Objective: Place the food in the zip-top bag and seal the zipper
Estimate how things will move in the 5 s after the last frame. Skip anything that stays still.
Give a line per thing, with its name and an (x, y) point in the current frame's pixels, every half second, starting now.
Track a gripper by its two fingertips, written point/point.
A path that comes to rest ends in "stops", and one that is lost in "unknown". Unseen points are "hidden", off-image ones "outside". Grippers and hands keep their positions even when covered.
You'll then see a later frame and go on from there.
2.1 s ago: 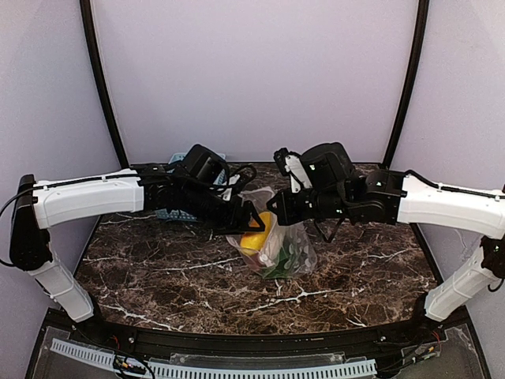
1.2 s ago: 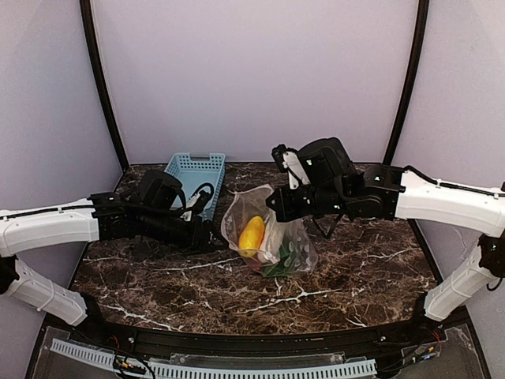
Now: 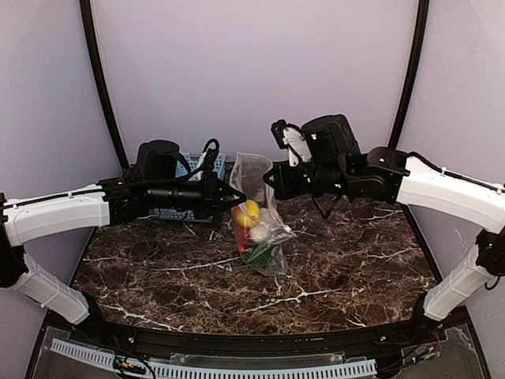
clear zip-top bag: (259, 215) (252, 210) (252, 209) (252, 209) (251, 209) (249, 208) (239, 211) (215, 225) (211, 230) (212, 233) (212, 234)
yellow mango: (246, 213) (241, 209) (241, 208) (241, 208) (240, 208) (238, 208) (224, 212) (193, 232) (190, 251) (192, 254) (193, 256)
orange carrot: (241, 239) (234, 233) (235, 231) (234, 231) (234, 231) (234, 231) (233, 243) (209, 260) (225, 268) (227, 271) (228, 272)
red chili pepper: (244, 232) (238, 228) (239, 227) (238, 227) (238, 227) (238, 226) (234, 228) (208, 244) (222, 255) (225, 258) (226, 259)
white oblong vegetable: (262, 227) (257, 223) (260, 221) (259, 220) (258, 220) (257, 220) (251, 212) (225, 229) (224, 232) stops
green bok choy: (259, 250) (253, 246) (254, 244) (253, 244) (253, 244) (252, 242) (262, 240) (236, 256) (247, 254) stops
left gripper: (246, 197)/(245, 201) (241, 190)/(239, 194) (240, 189)/(238, 193) (239, 189)/(238, 193) (239, 189)/(238, 193) (238, 189)/(236, 193) (212, 177)/(212, 182) (185, 170)/(185, 175) (229, 162)/(231, 179) (249, 179)/(250, 193) (257, 193)/(256, 202)
right gripper: (264, 176)/(264, 180) (271, 181)/(271, 185) (291, 224)/(292, 228) (277, 240)/(280, 247) (276, 232)/(277, 236) (277, 228)/(278, 231) (260, 186)/(260, 190) (245, 197)/(245, 201) (253, 199)/(254, 203) (255, 204)/(256, 208) (255, 206)/(256, 210)

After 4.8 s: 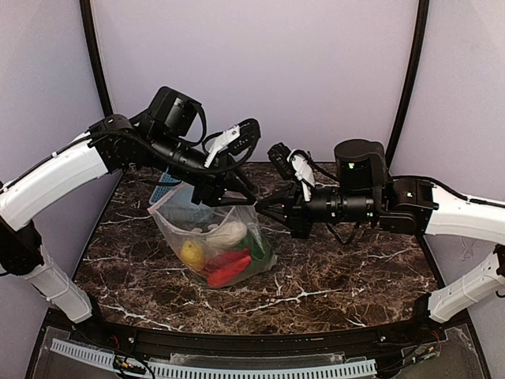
clear zip-top bag: (212, 234) (211, 235) (212, 239) (214, 239) (216, 239) (219, 239) (222, 238) (228, 236) (234, 234) (241, 231) (242, 233)
yellow mango: (193, 255) (193, 257) (195, 262) (196, 263) (198, 262) (200, 261) (203, 260) (207, 258) (211, 255) (215, 253) (216, 252)
orange carrot: (227, 272) (228, 272) (231, 275) (232, 275) (233, 273) (235, 271) (236, 268) (237, 267) (239, 265) (241, 264) (244, 265)
red chili pepper: (226, 259) (226, 261) (229, 264) (230, 263) (232, 260) (235, 258) (237, 255) (241, 252) (246, 249) (250, 246) (252, 248)
white oblong vegetable: (226, 235) (225, 238) (226, 242) (227, 242) (229, 239) (231, 237) (233, 235) (237, 233) (241, 230) (245, 228) (248, 230)
left gripper: (256, 192)/(255, 202) (258, 194)/(257, 202) (259, 200)/(256, 206) (261, 199)/(259, 205) (261, 196)/(259, 202) (260, 196)/(258, 201) (258, 194)/(256, 199) (256, 193)/(253, 197) (252, 191)/(250, 196) stops
right gripper: (255, 205)/(256, 209) (256, 206)/(257, 210) (257, 207)/(258, 211) (261, 205)/(262, 209) (266, 201)/(267, 205) (270, 199)/(271, 203) (276, 195)/(277, 199) (283, 191)/(284, 195) (290, 187)/(291, 191) (298, 184)/(298, 188) (295, 181)/(290, 193)

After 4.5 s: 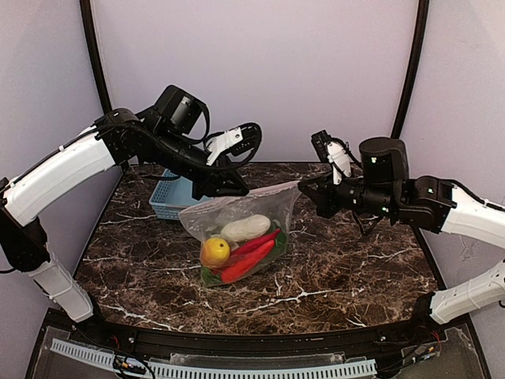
clear zip-top bag: (241, 231) (242, 234) (243, 236) (243, 237) (241, 240) (244, 239) (254, 241) (258, 241) (264, 239) (272, 235) (277, 233)
yellow mango: (215, 253) (216, 252) (218, 252) (219, 252) (216, 253) (217, 251) (225, 251) (228, 250) (233, 250) (242, 246) (246, 244)
orange carrot: (241, 264) (244, 265) (246, 267) (247, 268) (245, 271) (245, 272) (252, 274) (255, 274) (259, 272) (268, 269) (273, 267)
red chili pepper: (250, 246) (252, 249) (254, 251) (255, 252) (252, 257) (251, 258) (258, 260) (262, 260) (266, 258) (275, 254) (280, 252)
white oblong vegetable: (245, 228) (249, 230) (252, 233) (253, 234) (253, 238) (254, 239) (263, 242) (266, 241) (272, 239) (280, 235) (286, 234)
green bok choy: (254, 254) (259, 255) (264, 256) (266, 257) (264, 260) (266, 261) (275, 265) (277, 265) (280, 265) (289, 262) (294, 261)
left gripper: (249, 190)/(246, 195) (250, 193)/(247, 197) (251, 195)/(248, 199) (252, 196)/(249, 201) (250, 201)/(247, 206) (252, 199)/(248, 204) (252, 197)/(249, 202) (250, 196)/(247, 201) (248, 193)/(245, 198) (246, 189)/(243, 193) (242, 186)/(238, 191)
right gripper: (298, 184)/(299, 188) (295, 181)/(290, 193) (292, 178)/(281, 199) (284, 183)/(272, 205) (266, 196)/(262, 211) (266, 204)/(265, 210) (275, 206)/(276, 210) (280, 205)/(280, 209) (287, 203)/(287, 207) (295, 198)/(296, 202) (301, 197)/(302, 201)

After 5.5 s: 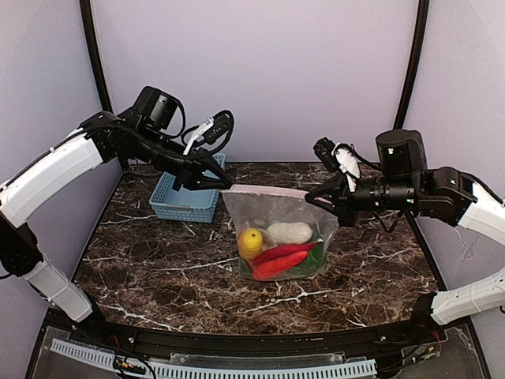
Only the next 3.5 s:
clear zip-top bag: (280, 232) (281, 231) (284, 224) (291, 224) (296, 225) (298, 231) stops
yellow mango: (250, 243) (250, 242) (260, 233) (272, 222) (280, 216) stops
orange carrot: (276, 266) (277, 265) (282, 252) (286, 241) (289, 234) stops
red chili pepper: (282, 251) (283, 250) (288, 236) (293, 229) (297, 224) stops
white oblong vegetable: (289, 233) (290, 232) (294, 217) (305, 218) (311, 220) stops
green bok choy: (296, 260) (296, 259) (298, 249) (295, 248) stops
left gripper: (232, 184)/(230, 189) (230, 182)/(228, 187) (238, 175)/(236, 179) (212, 185)/(210, 190) (179, 187)/(178, 194) (135, 176)/(134, 187) (115, 180)/(112, 193) (111, 184)/(108, 198)
right gripper: (305, 195)/(306, 200) (305, 194)/(306, 199) (301, 183)/(302, 187) (311, 187)/(312, 191) (324, 189)/(325, 195) (343, 189)/(344, 196) (373, 185)/(377, 199) (380, 188)/(385, 206)

